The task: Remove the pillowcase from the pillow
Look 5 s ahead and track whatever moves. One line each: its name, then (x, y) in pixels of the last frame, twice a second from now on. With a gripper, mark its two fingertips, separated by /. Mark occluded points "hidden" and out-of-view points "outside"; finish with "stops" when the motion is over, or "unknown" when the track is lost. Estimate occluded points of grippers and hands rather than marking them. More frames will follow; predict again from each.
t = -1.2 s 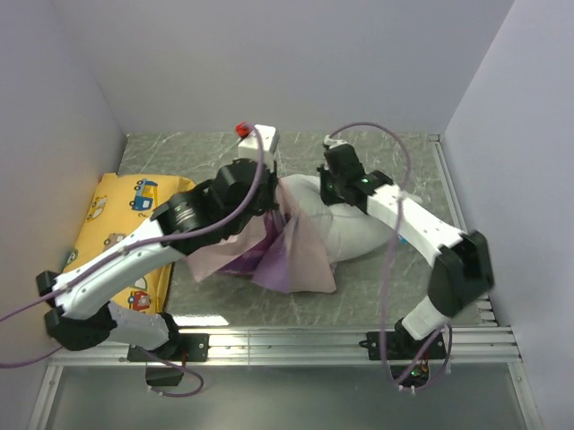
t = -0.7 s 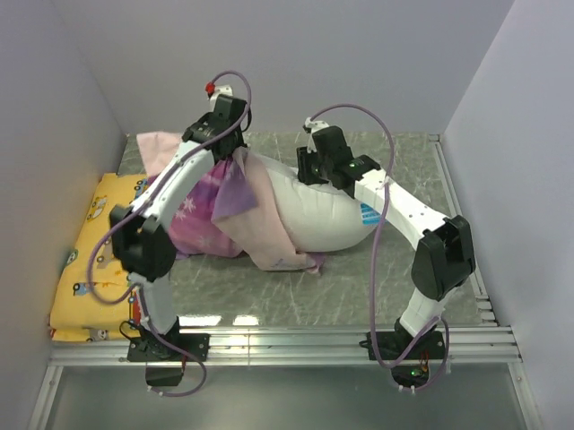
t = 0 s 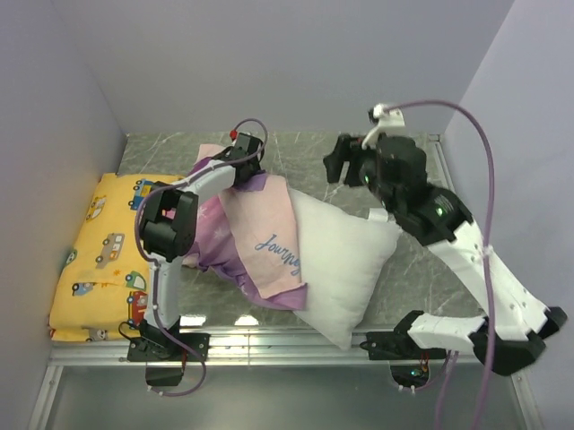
white pillow: (307, 249) (303, 249) (304, 244) (315, 236) (332, 225) (337, 225) (341, 217) (341, 211) (341, 211) (356, 206) (357, 207)
pink and purple pillowcase: (246, 231) (246, 232) (249, 225) (239, 215) (244, 211) (249, 211) (252, 208) (256, 203) (265, 199) (270, 202) (265, 222)
robot's left gripper: (260, 185)/(260, 185) (248, 154)/(272, 148) (259, 190)/(289, 195) (241, 192)/(241, 192) (225, 199)/(225, 199) (242, 201)/(242, 201) (223, 194)/(230, 190) (235, 219)/(260, 214) (243, 241)/(252, 239) (184, 210)/(184, 210) (182, 221)/(199, 207)
robot's right gripper: (324, 159)/(352, 157) (310, 238)/(331, 236) (330, 220)/(330, 220) (351, 208)/(351, 208) (369, 194)/(387, 199) (299, 214)/(326, 208) (319, 212)/(319, 212) (322, 204)/(322, 204) (321, 203)/(321, 203) (359, 189)/(359, 189) (352, 209)/(352, 209)

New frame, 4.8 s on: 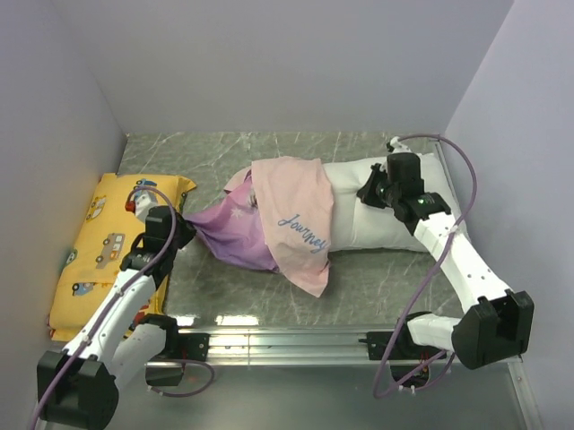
white pillow: (361, 204) (352, 213) (350, 213) (339, 211) (343, 208) (356, 200) (378, 191) (381, 200) (344, 199) (337, 203) (334, 206)
pink and purple pillowcase: (271, 221) (253, 224) (255, 222) (232, 222) (235, 219) (238, 208) (231, 197) (222, 207) (237, 224) (229, 224) (228, 225)
robot's left gripper: (188, 227)/(191, 224) (207, 179)/(229, 166) (250, 179)/(251, 179) (186, 168)/(186, 168) (202, 167)/(202, 167) (221, 169)/(221, 169) (176, 161)/(176, 161) (196, 155)/(196, 155) (237, 228)/(250, 221) (212, 209)/(236, 199) (204, 200)/(231, 195)
robot's right gripper: (359, 193)/(359, 193) (336, 221)/(336, 221) (334, 221)/(334, 221) (342, 219)/(342, 219) (335, 211)/(352, 213) (292, 216)/(308, 212) (349, 194)/(349, 194) (359, 189)/(359, 189) (327, 173)/(327, 173) (300, 187)/(308, 188) (321, 188)/(347, 190)

